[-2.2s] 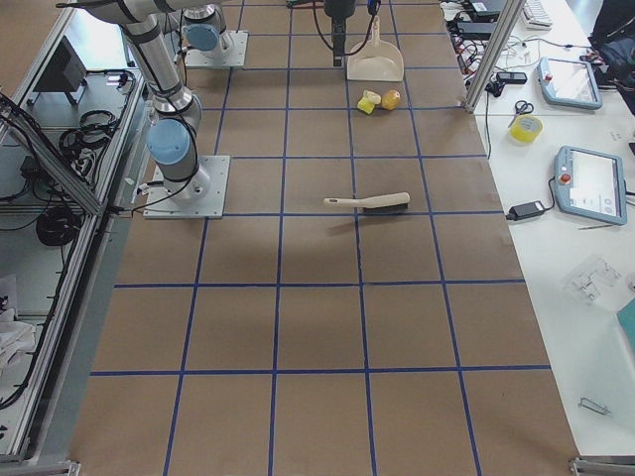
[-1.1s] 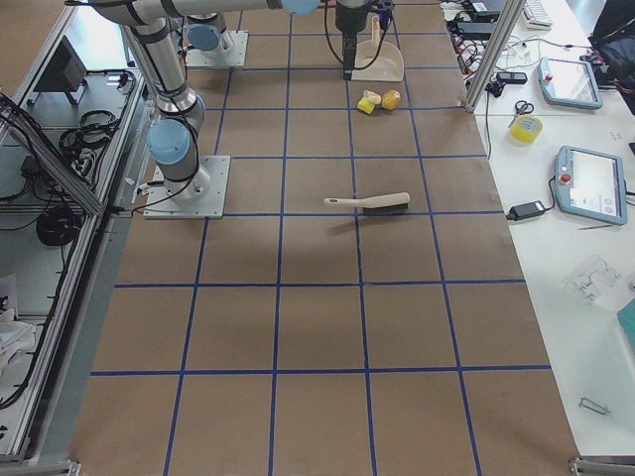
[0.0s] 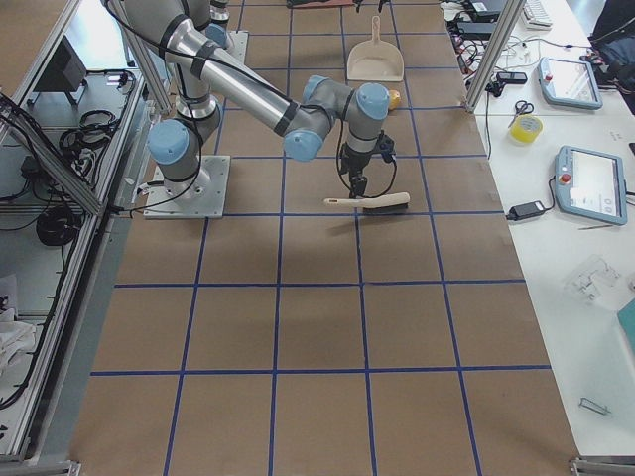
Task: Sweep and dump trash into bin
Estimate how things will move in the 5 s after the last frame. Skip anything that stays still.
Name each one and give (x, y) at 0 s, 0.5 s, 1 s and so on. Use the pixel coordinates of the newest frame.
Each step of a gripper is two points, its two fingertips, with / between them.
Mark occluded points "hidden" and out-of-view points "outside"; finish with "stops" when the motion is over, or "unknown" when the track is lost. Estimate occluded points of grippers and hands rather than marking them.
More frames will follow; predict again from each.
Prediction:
beige hand brush with black bristles: (375, 203) (375, 203) (375, 203) (375, 202) (374, 201) (374, 199) (373, 181) (372, 162) (370, 145) (364, 132) (358, 120)
robot's left gripper: (378, 14)/(358, 14) (384, 21)/(364, 20) (389, 25)/(369, 24) (384, 30)/(364, 29) (382, 31)/(363, 30) (382, 32)/(363, 31) (380, 31)/(368, 31) (377, 32)/(370, 32) stops
robot's right gripper: (343, 175)/(351, 197) (340, 187)/(349, 210) (336, 193)/(344, 213) (335, 197)/(341, 214) (335, 200)/(339, 212) (336, 203)/(338, 210) (338, 199)/(339, 205) (335, 169)/(336, 175) (332, 133)/(331, 138) (325, 112)/(324, 116) (323, 103)/(321, 107)

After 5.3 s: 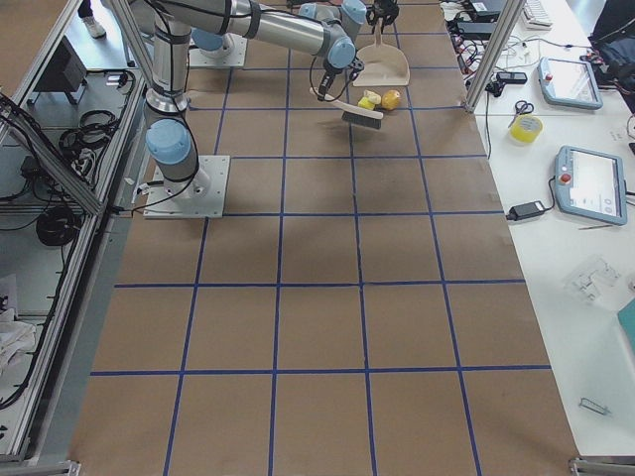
beige hand brush with black bristles: (355, 113) (356, 109) (356, 106) (357, 99) (359, 90) (360, 80) (365, 77) (372, 81) (380, 84) (384, 87) (383, 89)
yellow sponge piece: (365, 106) (366, 105) (366, 103) (367, 97) (368, 85) (369, 74) (370, 69) (370, 71) (369, 72) stops
pale yellow food scrap: (372, 96) (372, 96) (372, 96) (373, 91) (375, 81) (378, 71) (378, 66) (377, 66) stops
orange bread roll: (391, 99) (391, 99) (391, 99) (393, 98) (396, 95) (399, 93) (401, 92) (401, 92) (402, 93) (400, 91) (397, 86)
robot's right gripper: (322, 97)/(320, 100) (321, 88)/(318, 92) (324, 90)/(321, 94) (335, 87)/(332, 91) (335, 82)/(333, 86) (331, 76)/(330, 81) (326, 61)/(326, 66) (327, 52)/(326, 58) (338, 62)/(338, 67) (356, 89)/(356, 94) (361, 103)/(362, 108)

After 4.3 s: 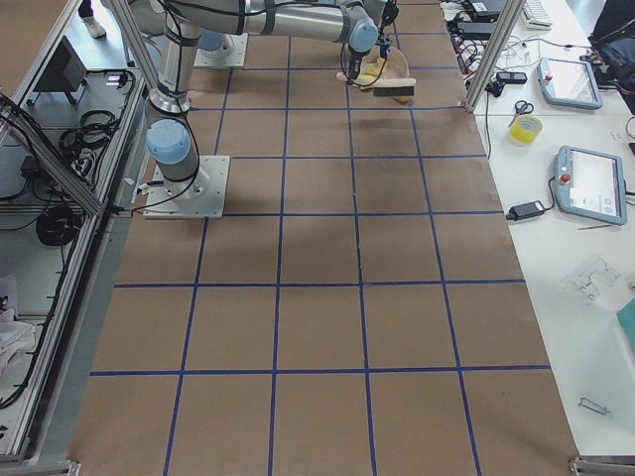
beige hand brush with black bristles: (385, 86) (384, 88) (382, 91) (380, 90) (375, 81) (370, 73) (367, 67) (373, 78) (378, 89) (385, 122) (391, 159)
beige dustpan: (380, 62) (380, 62) (380, 62) (380, 62) (380, 62) (380, 62) (380, 63) (380, 63) (381, 63) (382, 59) (380, 48)
orange bread roll: (402, 93) (398, 88) (395, 83) (392, 78) (390, 74) (389, 69) (388, 66) (387, 68) (387, 70) hidden hidden
robot's left gripper: (380, 35)/(372, 35) (379, 35)/(372, 35) (379, 35)/(372, 35) (379, 35)/(372, 35) (379, 35)/(372, 35) (379, 35)/(372, 34) (380, 34)/(372, 34) (380, 35)/(372, 35) (380, 35)/(373, 35) (382, 33)/(375, 33) (381, 21)/(374, 22)
robot's right gripper: (349, 78)/(349, 83) (362, 101)/(362, 105) (356, 101)/(357, 105) (345, 88)/(346, 92) (335, 72)/(335, 77) (332, 61)/(332, 65) (333, 64)/(333, 68) (335, 71)/(335, 74) (342, 80)/(342, 84) (352, 108)/(352, 113) (352, 157)/(352, 163)

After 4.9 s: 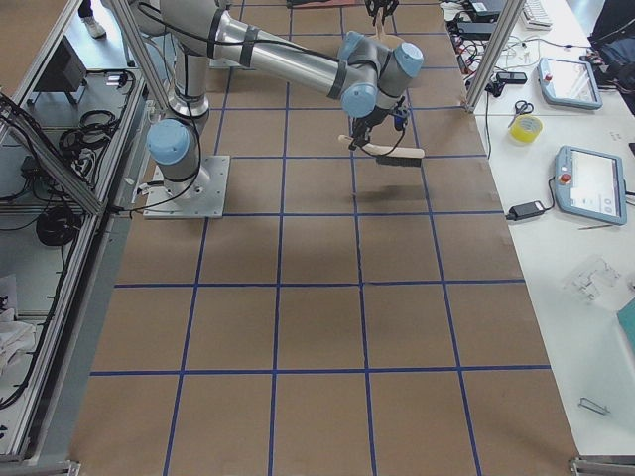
beige hand brush with black bristles: (391, 154) (392, 172) (393, 190) (393, 200) (393, 200) (393, 201) (393, 201) (391, 201) stops
beige dustpan: (382, 55) (374, 33) (365, 12) hidden hidden hidden hidden hidden hidden hidden hidden
robot's left gripper: (381, 27)/(374, 27) (378, 4)/(371, 4) outside outside outside outside outside outside outside outside outside
robot's right gripper: (351, 142)/(351, 148) (354, 181)/(355, 187) (355, 193)/(355, 199) (353, 194)/(353, 201) (353, 195)/(353, 202) (353, 195)/(353, 202) (353, 194)/(353, 202) (353, 193)/(353, 203) (355, 191)/(355, 203) (361, 166)/(362, 189) (361, 117)/(363, 140)

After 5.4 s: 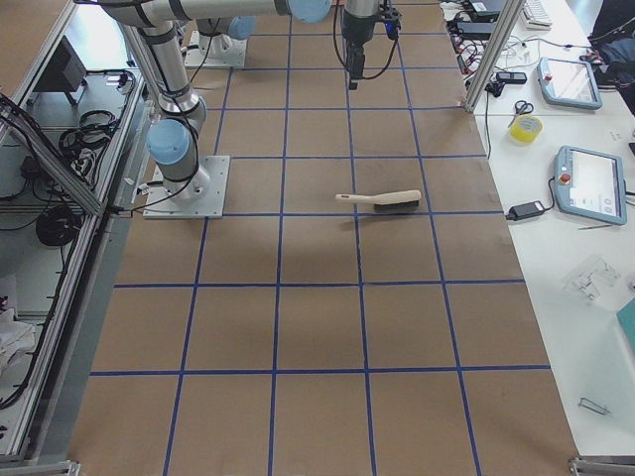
beige dustpan: hidden hidden hidden hidden (365, 14) (373, 32) (382, 51) (383, 54) stops
robot's left gripper: outside outside outside outside outside (387, 18)/(380, 17) (383, 26)/(376, 25) (383, 27)/(376, 27) (382, 30)/(373, 30) (386, 21)/(370, 21) (381, 7)/(363, 8)
robot's right gripper: (350, 69)/(352, 89) (346, 48)/(350, 66) (355, 53)/(359, 71) (360, 52)/(364, 72) (358, 51)/(361, 72) (352, 52)/(355, 72) stops

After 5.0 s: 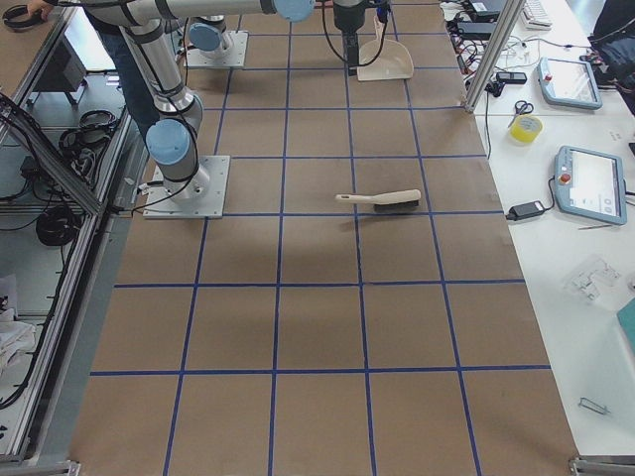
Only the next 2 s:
robot's left gripper: (381, 7)/(363, 9) outside outside outside outside

